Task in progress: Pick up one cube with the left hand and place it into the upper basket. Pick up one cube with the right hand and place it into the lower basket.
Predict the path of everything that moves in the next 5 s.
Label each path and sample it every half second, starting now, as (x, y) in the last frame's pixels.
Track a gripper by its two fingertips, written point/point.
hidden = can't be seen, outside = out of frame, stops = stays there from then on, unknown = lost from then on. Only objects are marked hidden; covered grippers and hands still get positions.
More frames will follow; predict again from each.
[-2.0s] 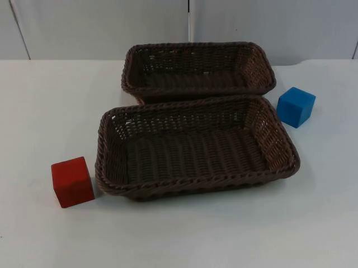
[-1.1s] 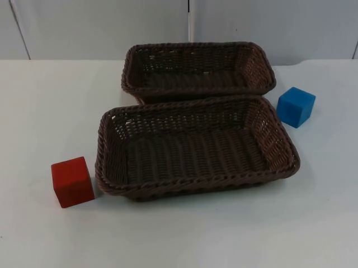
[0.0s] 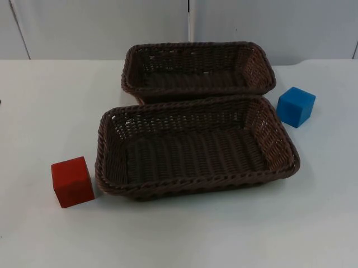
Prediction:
red cube: (73, 182) (73, 182) (73, 182) (73, 182) (72, 181) (72, 180) (69, 183) (60, 175) (44, 107) (46, 82) (49, 71)
robot's left gripper: outside (16, 121)/(49, 145) (46, 151)/(75, 175) (51, 159)/(75, 187) (54, 162)/(73, 193) (57, 174)/(73, 206) (59, 177)/(72, 204) (39, 184)/(52, 208) (15, 110)/(40, 130) (13, 88)/(44, 102) (17, 78)/(50, 88)

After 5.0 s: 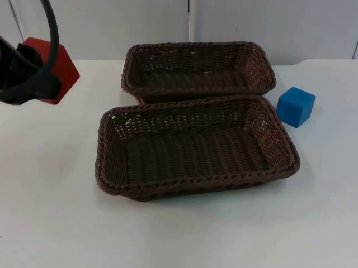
red cube: (49, 71) (74, 52) (99, 34) (128, 29) (160, 43) (169, 56) (179, 69) (182, 75) stops
robot's left gripper: (17, 78)/(50, 88) (20, 51)/(54, 58) (66, 40)/(94, 44) (123, 34)/(146, 38) (155, 51)/(176, 54) (166, 71)/(186, 74) (166, 54)/(197, 57) outside outside outside outside

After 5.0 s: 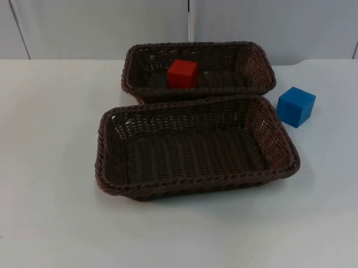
robot's right gripper: outside outside outside outside outside outside outside outside outside outside (344, 112)/outside

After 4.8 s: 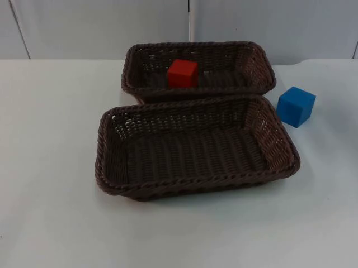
blue cube: (296, 107) (296, 107) (296, 107) (299, 110) (302, 113) (323, 79) (341, 39) (313, 38) (261, 66) (230, 88) (225, 117)
robot's right gripper: outside (315, 113)/(348, 96) (287, 110)/(316, 94) (277, 115)/(306, 101) (286, 115)/(301, 108) (324, 93)/(341, 83) (335, 31)/(355, 25) (304, 41)/(323, 34) (244, 76)/(261, 65) (218, 87)/(237, 75) (213, 106)/(233, 94)

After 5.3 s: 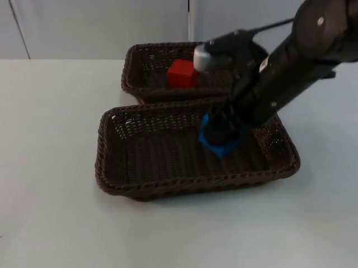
blue cube: (222, 133) (222, 149) stops
robot's right gripper: (212, 136)/(231, 125) (209, 156)/(234, 141) (206, 98)/(236, 83) (220, 27)/(254, 13) outside outside outside outside outside outside outside

